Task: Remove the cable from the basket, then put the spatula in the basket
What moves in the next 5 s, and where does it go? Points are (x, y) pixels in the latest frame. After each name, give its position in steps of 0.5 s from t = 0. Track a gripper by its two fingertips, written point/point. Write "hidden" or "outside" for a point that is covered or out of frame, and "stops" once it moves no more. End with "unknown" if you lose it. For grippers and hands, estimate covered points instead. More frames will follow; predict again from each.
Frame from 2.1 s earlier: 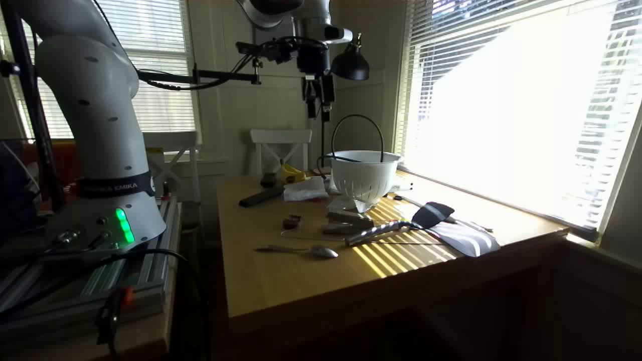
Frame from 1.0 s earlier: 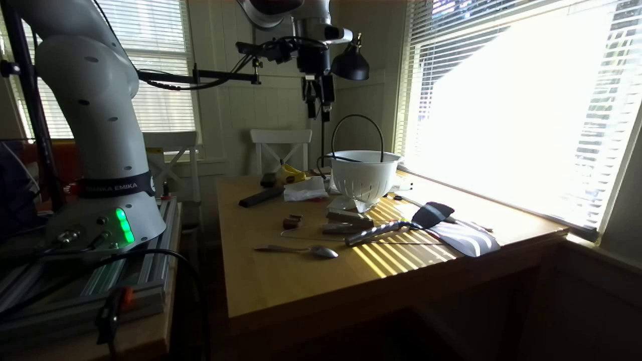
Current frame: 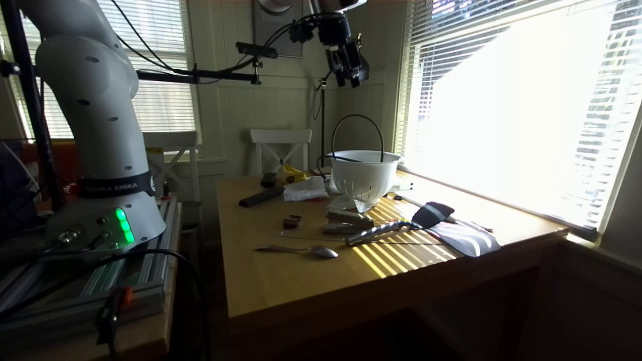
gripper: (357, 87)/(344, 86) (366, 91)/(351, 90) (368, 92)/(352, 92) (371, 93)/(353, 93) (373, 106)/(354, 105) (374, 113)/(355, 110) (371, 119)/(360, 117) (368, 116)/(366, 115) (370, 111)/(370, 111) (372, 114)/(366, 111) (373, 118)/(362, 111)

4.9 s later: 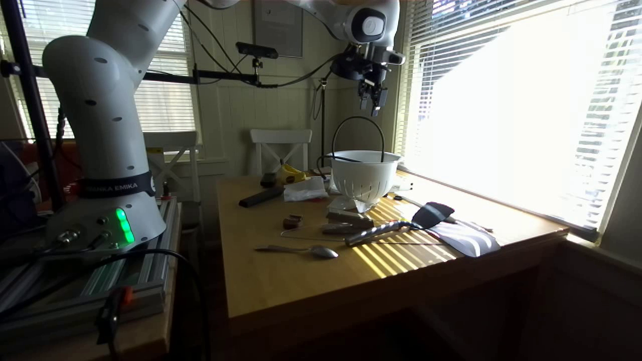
black cable: (355, 148) (355, 148) (355, 148) (356, 144) (362, 132) (368, 109) (353, 106) (329, 128) (325, 139) (325, 154) (333, 163)
gripper: (374, 116)/(364, 110) (368, 125)/(358, 119) (365, 125)/(361, 122) (365, 119)/(364, 118) (371, 91)/(369, 91) (376, 49)/(374, 50) (350, 35)/(349, 36) (310, 53)/(309, 53) (299, 63)/(299, 63) (308, 84)/(308, 83) (325, 98)/(326, 97)

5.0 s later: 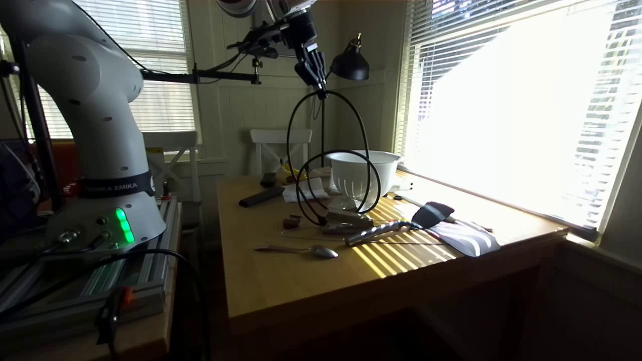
black cable: (333, 163) (336, 168) (343, 176) (348, 180) (352, 183) stops
gripper: (325, 98)/(326, 97) (325, 111)/(326, 110) (319, 136)/(324, 134) (317, 122)/(326, 120) (331, 88)/(341, 83) (344, 89)/(350, 81) (355, 118)/(356, 112) (359, 118)/(357, 112) (380, 156)/(368, 149) (400, 180)/(387, 172) (400, 183)/(385, 175)

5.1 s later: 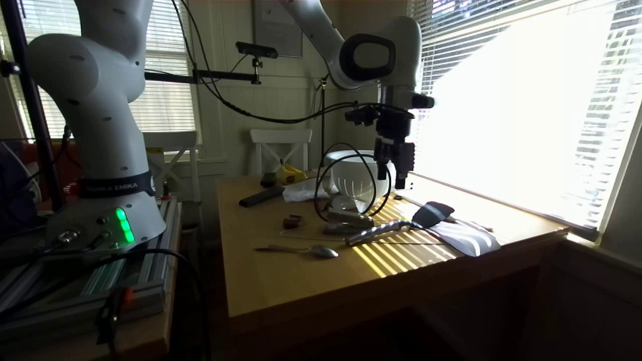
black spatula with grey handle: (406, 224) (406, 224) (406, 224) (407, 224) (408, 222) (404, 209) (428, 160) (436, 87) (413, 80) (395, 114) (398, 146)
gripper: (399, 188)/(383, 180) (408, 212)/(387, 202) (411, 226)/(389, 215) (408, 232)/(391, 222) (403, 231)/(397, 228) (407, 215)/(401, 213) (424, 169)/(419, 167) (432, 102)/(427, 102) (406, 91)/(402, 91) (394, 128)/(389, 128) (399, 154)/(394, 153)

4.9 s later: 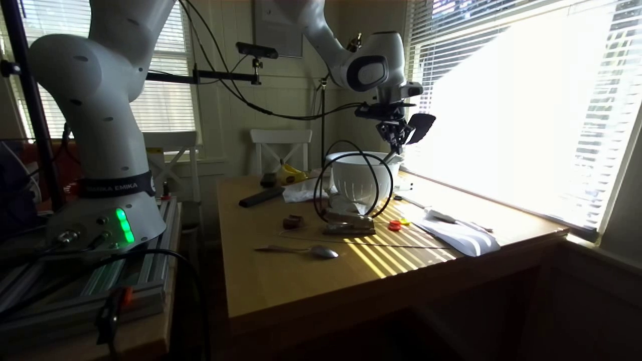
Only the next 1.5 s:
black spatula with grey handle: (399, 145) (387, 153) (376, 159) (373, 162)
gripper: (400, 153)/(395, 152) (390, 158)/(385, 157) (386, 158)/(371, 156) (392, 144)/(368, 145)

